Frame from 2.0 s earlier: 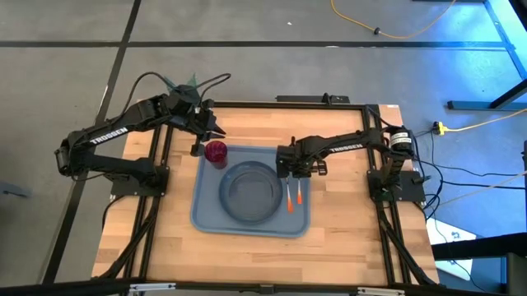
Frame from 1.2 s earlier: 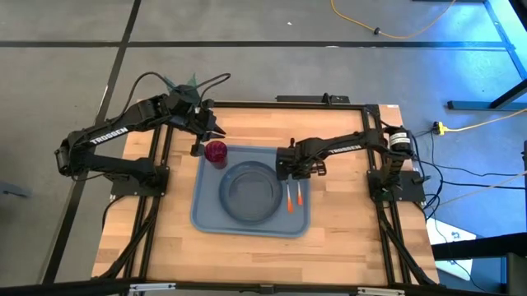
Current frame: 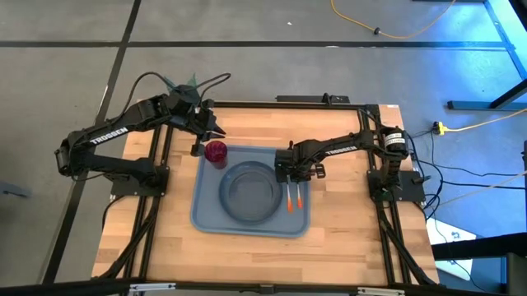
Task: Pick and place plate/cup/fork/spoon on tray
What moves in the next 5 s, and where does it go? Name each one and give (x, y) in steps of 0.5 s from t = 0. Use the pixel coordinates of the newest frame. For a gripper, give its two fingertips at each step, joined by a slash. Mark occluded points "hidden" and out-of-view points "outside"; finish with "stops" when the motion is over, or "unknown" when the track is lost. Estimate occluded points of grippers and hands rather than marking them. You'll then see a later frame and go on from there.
robot's left gripper: (225, 134)/(225, 137) (225, 134)/(224, 137) (223, 132)/(222, 135) (194, 150)/(194, 150) (181, 177)/(181, 177) (185, 178)/(185, 178) (191, 190)/(191, 190) (185, 201)/(185, 201) (201, 206)/(201, 206) stops
robot's right gripper: (296, 182)/(298, 181) (293, 181)/(296, 181) (290, 172)/(291, 172) (296, 174)/(296, 173) (287, 204)/(287, 204) (283, 225)/(283, 225) (284, 235)/(284, 235) (284, 240)/(284, 240) (287, 234)/(287, 234) (290, 227)/(291, 227) (293, 225)/(293, 225)

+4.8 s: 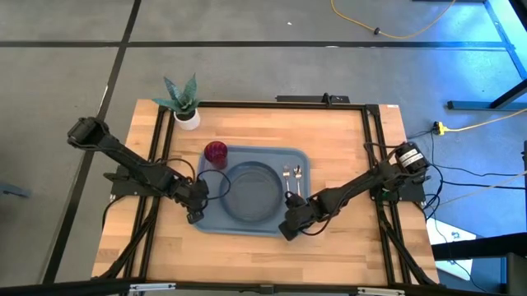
blue-gray tray: (251, 191) (254, 191) (259, 187) (264, 188) (264, 186) stops
dark blue plate: (250, 192) (253, 193) (259, 189) (264, 190) (264, 187) stops
dark red cup: (216, 155) (218, 156) (224, 153) stops
orange-handled fork: (288, 188) (291, 189) (296, 186) (300, 185) (300, 183) (299, 178) stops
orange-handled spoon: (299, 187) (301, 187) (306, 183) (310, 182) (310, 180) (310, 175) stops
robot's left gripper: (200, 207)/(200, 207) (204, 207)/(204, 207) (210, 203)/(210, 203) (217, 206)/(217, 206) (220, 201)/(220, 201) (217, 198)/(217, 198) (227, 188)/(227, 188) (213, 156)/(213, 156) (183, 141)/(183, 141) (168, 138)/(168, 138) (166, 138)/(166, 138)
robot's right gripper: (292, 225)/(292, 225) (294, 225)/(295, 225) (301, 221)/(301, 221) (306, 218)/(306, 218) (303, 211)/(303, 211) (301, 208)/(301, 208) (303, 193)/(303, 193) (320, 169)/(320, 169) (352, 144)/(352, 144) (364, 141)/(364, 141) (364, 142)/(364, 142)

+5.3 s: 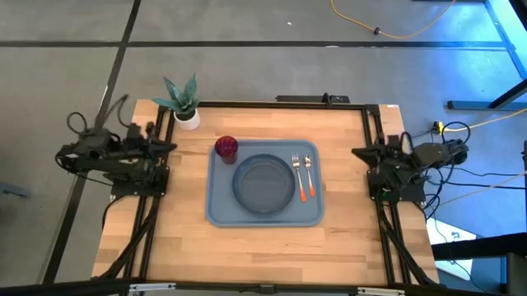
robot's left gripper: (176, 145)/(176, 145) (200, 164)/(200, 164) (204, 174)/(204, 174) (204, 180)/(204, 180) stops
robot's right gripper: (353, 150)/(353, 150) (338, 170)/(338, 170) (338, 184)/(338, 184) (336, 190)/(336, 190) stops

